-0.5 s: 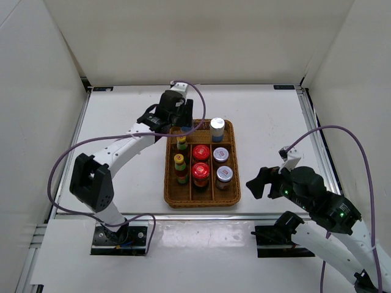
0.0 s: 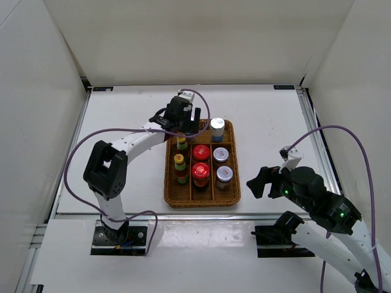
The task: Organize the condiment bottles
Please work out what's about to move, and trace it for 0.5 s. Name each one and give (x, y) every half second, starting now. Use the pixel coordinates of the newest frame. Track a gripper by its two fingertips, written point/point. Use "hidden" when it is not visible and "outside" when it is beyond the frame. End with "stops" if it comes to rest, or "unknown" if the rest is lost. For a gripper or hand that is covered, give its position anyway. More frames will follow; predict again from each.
robot's left gripper: (178, 123)/(196, 127) (169, 99)/(190, 103)

